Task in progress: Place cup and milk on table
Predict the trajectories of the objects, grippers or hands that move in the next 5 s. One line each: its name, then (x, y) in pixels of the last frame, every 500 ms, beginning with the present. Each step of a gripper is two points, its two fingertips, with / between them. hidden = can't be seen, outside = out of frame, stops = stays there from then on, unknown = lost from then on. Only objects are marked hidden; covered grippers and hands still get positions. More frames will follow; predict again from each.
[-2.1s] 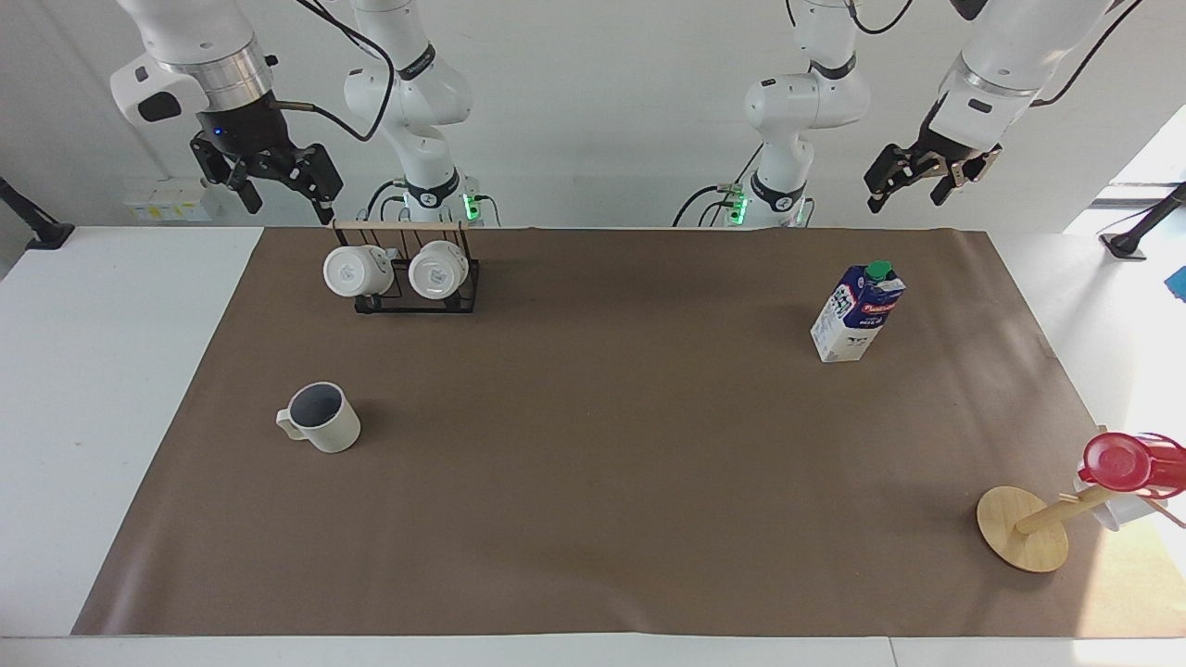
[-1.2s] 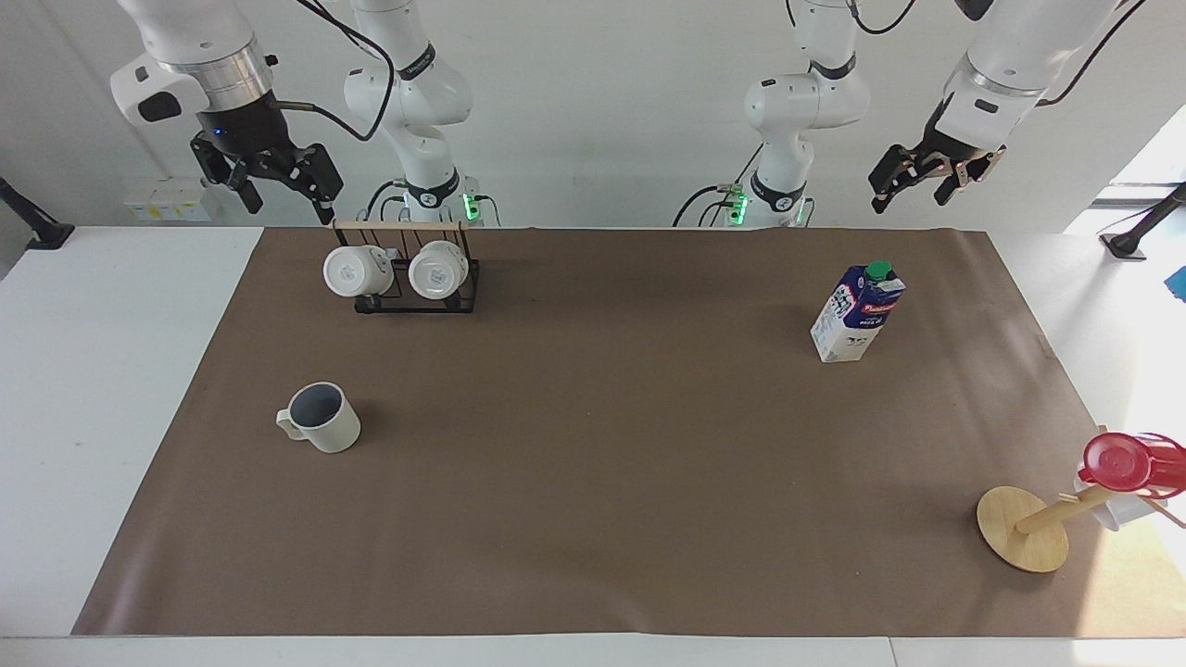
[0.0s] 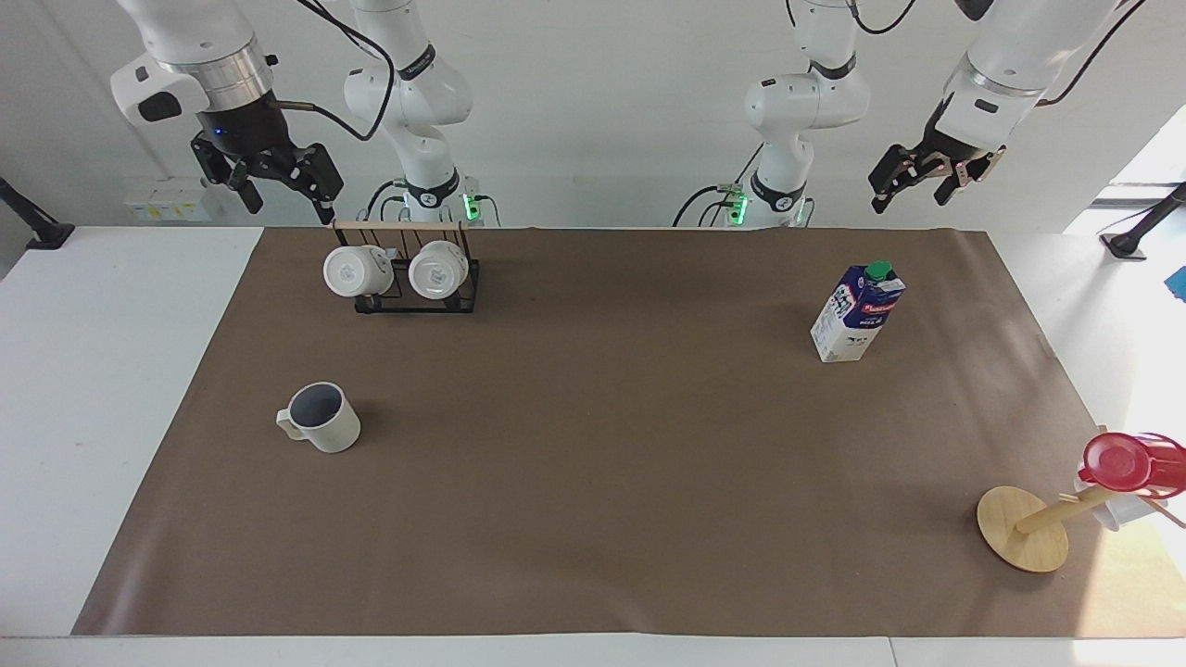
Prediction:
robot's left gripper: (884, 208)/(942, 200) (884, 208)/(942, 200) (884, 208)/(942, 200) (884, 208)/(942, 200) (884, 208)/(942, 200) (884, 208)/(942, 200) (884, 208)/(943, 200) (896, 210)/(957, 208) (895, 212)/(958, 214) (888, 217)/(950, 219) (878, 239)/(937, 241)
robot's right gripper: (258, 208)/(325, 219) (258, 208)/(325, 219) (252, 207)/(319, 218) (248, 208)/(314, 220) (245, 218)/(312, 229) (230, 269)/(299, 278) (244, 342)/(311, 349) (282, 379)/(342, 386) (309, 391)/(364, 397) (321, 401)/(369, 404) (332, 408)/(357, 409)

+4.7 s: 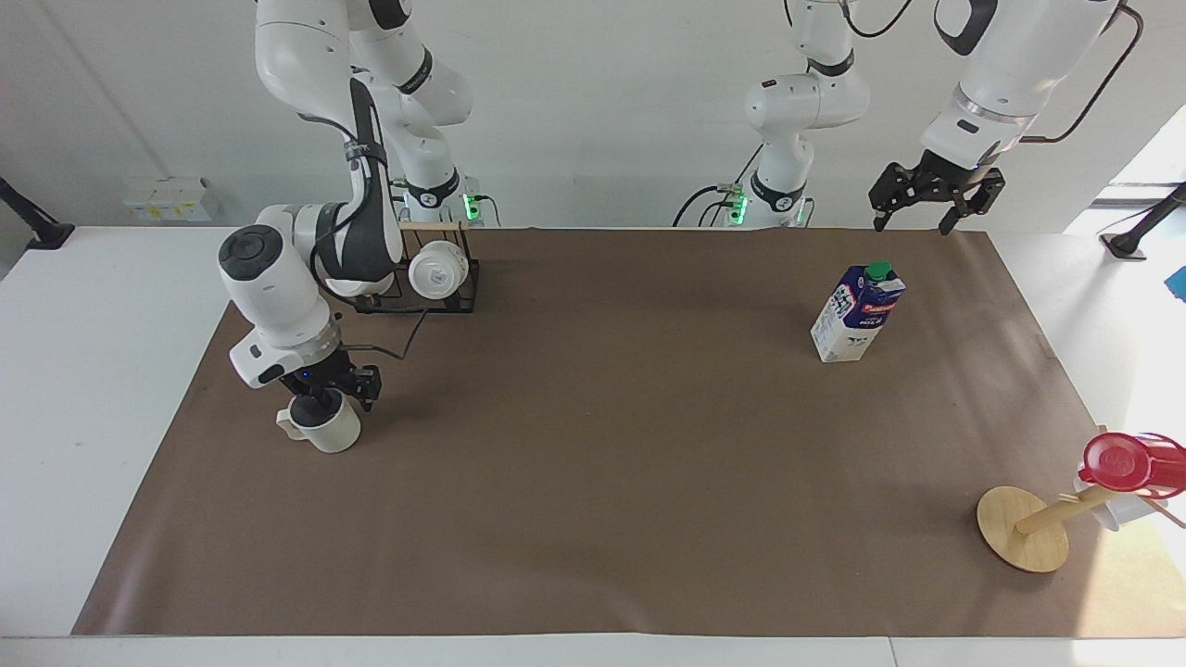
white mug with dark interior: (322, 417) (322, 416) (326, 411) (357, 392) (447, 368) (519, 352) (578, 338) (619, 338) stops
blue and white milk carton: (856, 311) (856, 311) (856, 311) (856, 311) (856, 311) (856, 311) (858, 311) (860, 311) (859, 305) (838, 300) (808, 298)
robot's left gripper: (885, 227)/(946, 229) (872, 241)/(930, 243) (866, 253)/(923, 255) (861, 267)/(917, 269) (861, 277)/(915, 280) (856, 285)/(910, 287) (862, 288)/(900, 290) (865, 290)/(894, 291) (870, 278)/(898, 279) (841, 271)/(870, 270) (816, 267)/(844, 266)
robot's right gripper: (326, 405)/(367, 407) (342, 409)/(346, 409) (345, 408)/(347, 408) (379, 386)/(381, 386) (470, 363)/(473, 363) (544, 344)/(547, 345) (607, 326)/(610, 326) (649, 338)/(651, 338) (650, 340)/(652, 340) (642, 336)/(645, 336) (626, 328)/(664, 334)

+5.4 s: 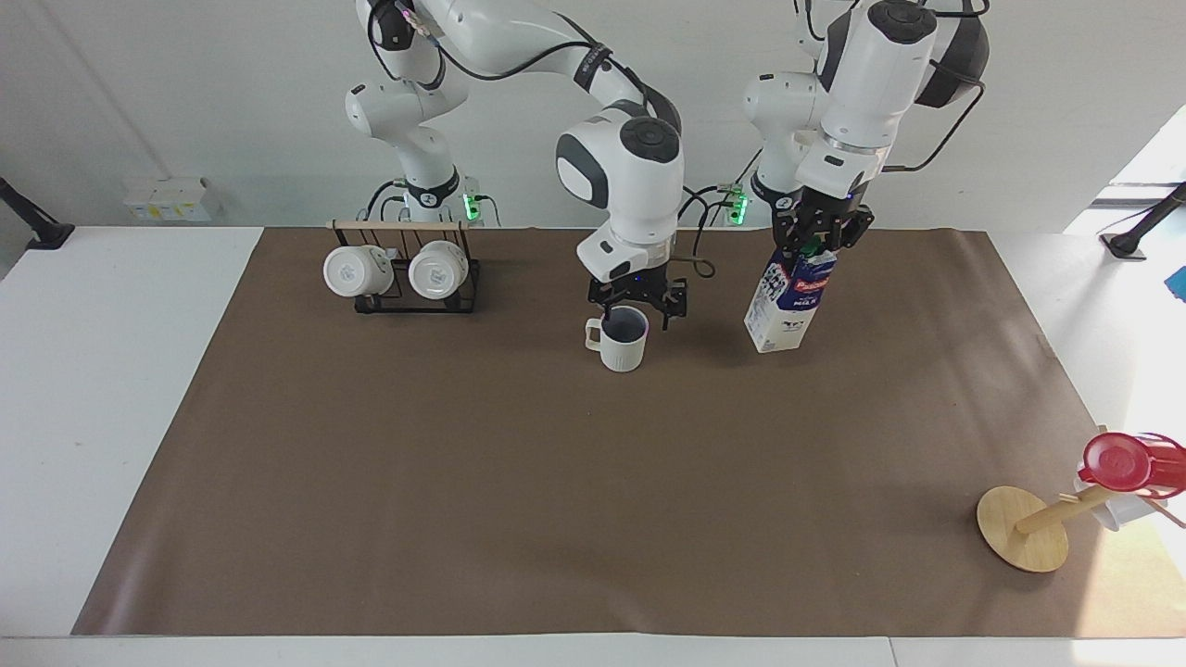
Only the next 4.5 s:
blue and white milk carton: (788, 298) (755, 295) (713, 292) (695, 306) (699, 313) stops
robot's left gripper: (794, 268)/(822, 266) (759, 261)/(786, 260) (713, 264)/(738, 263) (695, 282)/(719, 281) (698, 291)/(721, 289) (698, 296)/(721, 295) (690, 295)/(730, 292) (689, 281)/(742, 278) (758, 250)/(819, 251) (842, 240)/(905, 240)
robot's right gripper: (611, 319)/(663, 327) (513, 308)/(569, 321) (380, 268)/(441, 279) (305, 230)/(371, 240) (288, 217)/(356, 225) (280, 216)/(347, 224) stops

